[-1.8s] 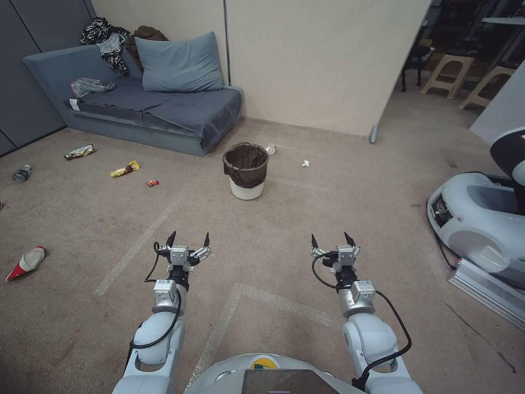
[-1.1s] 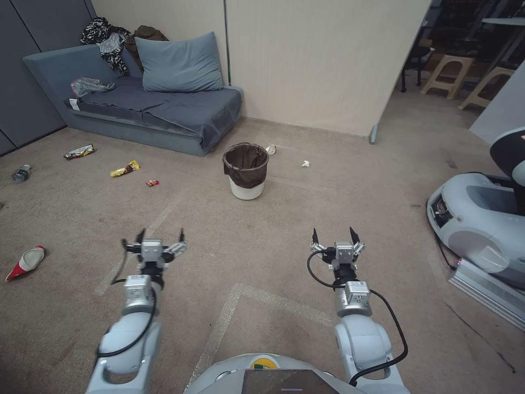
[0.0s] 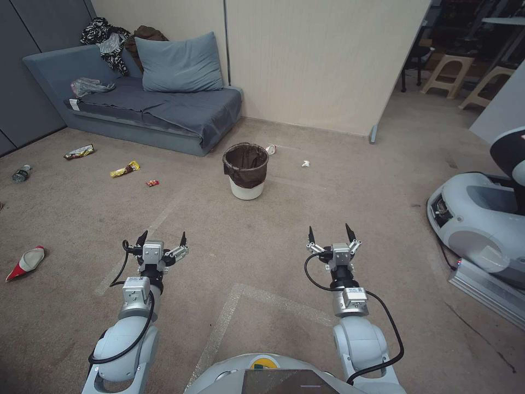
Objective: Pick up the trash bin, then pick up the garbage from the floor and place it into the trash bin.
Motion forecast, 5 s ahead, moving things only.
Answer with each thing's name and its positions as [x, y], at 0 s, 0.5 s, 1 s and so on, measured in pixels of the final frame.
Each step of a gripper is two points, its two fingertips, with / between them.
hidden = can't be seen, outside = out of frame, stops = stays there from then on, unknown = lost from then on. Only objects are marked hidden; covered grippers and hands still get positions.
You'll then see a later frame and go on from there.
white trash bin with dark liner: [246, 170] [246, 175] [245, 179] [245, 185] [245, 193] [245, 200] [245, 209] [244, 218] [244, 228] [244, 238] [243, 249]
crumpled white tissue: [306, 164] [306, 167] [308, 171] [310, 176] [312, 181] [314, 187] [316, 194] [318, 200] [321, 207] [323, 214] [325, 221]
crushed red and white paper cup: [268, 150] [268, 153] [269, 156] [269, 160] [270, 165] [270, 171] [271, 176] [271, 181] [272, 187] [272, 193] [272, 199]
robot's left gripper: [149, 230]/[186, 231] [150, 229]/[187, 230] [150, 230]/[187, 230] [151, 230]/[188, 230] [153, 229]/[189, 230] [153, 229]/[190, 230] [155, 229]/[191, 230] [156, 229]/[193, 231] [159, 230]/[195, 231] stops

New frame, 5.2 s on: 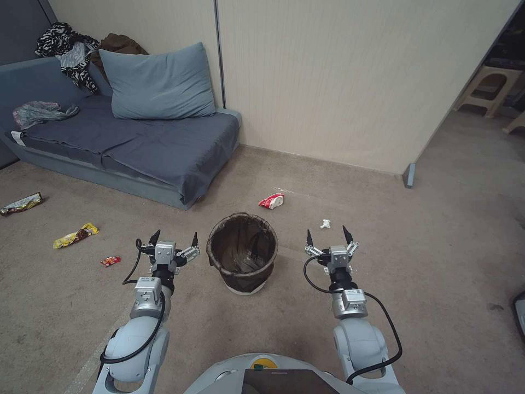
white trash bin with dark liner: [243, 253] [242, 263] [242, 266] [242, 266] [242, 266] [242, 266] [242, 266] [244, 277] [241, 277] [239, 266] [243, 260]
robot's left gripper: [162, 230]/[198, 232] [162, 230]/[198, 232] [172, 230]/[207, 233] [202, 252]/[232, 251] [199, 259]/[228, 255] [198, 264]/[226, 259] [208, 270]/[224, 266] [215, 269]/[216, 269] [213, 268]/[214, 268] [206, 250]/[207, 250] [214, 243]/[215, 243]

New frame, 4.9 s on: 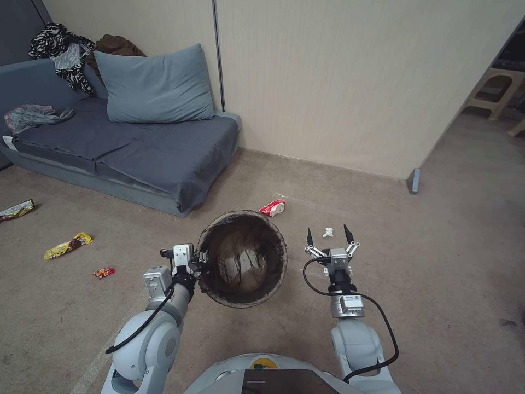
crumpled white tissue: [328, 233] [328, 233] [332, 244] [334, 250] hidden hidden hidden hidden hidden [336, 259] [336, 259]
crushed red and white paper cup: [273, 209] [273, 209] [275, 217] [276, 222] [276, 227] stops
robot's right gripper: [343, 226]/[309, 229] [344, 227]/[310, 229] [343, 227]/[309, 229] [342, 228]/[308, 231] [342, 227]/[309, 230] [345, 222]/[311, 224] [351, 218]/[319, 217] [356, 251]/[329, 250] [352, 258]/[326, 255] stops

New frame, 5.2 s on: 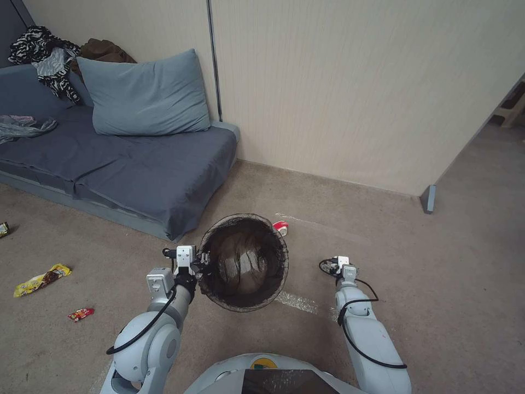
white trash bin with dark liner: [244, 263] [243, 263] [243, 264] [243, 264] [243, 265] [244, 265] [244, 266] [248, 268] stops
crumpled white tissue: [336, 259] [337, 259] [337, 259] [337, 259] [336, 249] [336, 239] [335, 229] [300, 235] [266, 242] [238, 250] [236, 262]
robot's left gripper: [212, 243]/[212, 243] [211, 244]/[212, 244] [211, 245]/[212, 245] [211, 245]/[212, 245] [211, 246]/[211, 246] [211, 245]/[211, 245] [211, 245]/[212, 245] [216, 249]/[217, 249] [224, 251]/[224, 251] stops
robot's right gripper: [351, 260]/[326, 257] [349, 264]/[325, 261] [342, 263]/[330, 262] [340, 264]/[337, 264] [338, 263]/[337, 263] [337, 262]/[337, 262] [339, 258]/[339, 258] [313, 201]/[313, 201] [250, 236]/[250, 236] [240, 254]/[239, 255] [247, 247]/[234, 262]

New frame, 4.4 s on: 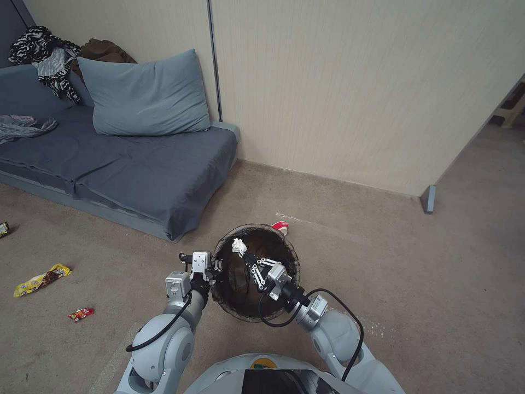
white trash bin with dark liner: [254, 273] [252, 271] [249, 269] [246, 268] [232, 259] [226, 255] [225, 256] [225, 257] stops
crumpled white tissue: [239, 247] [237, 259] [234, 272] [232, 284] [219, 274] [213, 270] [211, 270] [211, 272] stops
crushed red and white paper cup: [276, 231] [276, 231] [276, 231] [276, 231] [276, 231] [276, 231] [277, 233] [278, 243] [279, 249] stops
robot's left gripper: [225, 251]/[225, 251] [224, 250]/[225, 250] [224, 250]/[225, 250] [216, 247]/[217, 247] [199, 240]/[200, 240] [195, 238]/[195, 238] [194, 239]/[195, 239] stops
robot's right gripper: [240, 253]/[240, 253] [246, 249]/[235, 261] [255, 243]/[232, 269] [312, 191]/[278, 206] [350, 210]/[313, 213] [348, 224]/[314, 226] [344, 224]/[311, 226] [346, 222]/[313, 224] [344, 221]/[310, 225] [320, 214]/[294, 228] [299, 225]/[290, 250]

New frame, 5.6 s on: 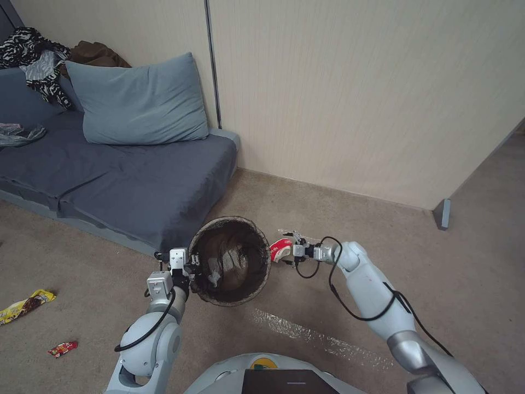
crushed red and white paper cup: [280, 250] [280, 250] [280, 250] [279, 250] [279, 250] [278, 249] [277, 247] [278, 246] [280, 237] [281, 210] [282, 188]
robot's right gripper: [283, 234]/[281, 259] [280, 233]/[280, 257] [280, 237]/[280, 261] [285, 241]/[285, 264] [286, 235]/[284, 258] [284, 231]/[282, 254] [277, 240]/[276, 251] [279, 245]/[278, 248] [280, 241]/[280, 244] [284, 211]/[283, 213] [278, 182]/[275, 184]

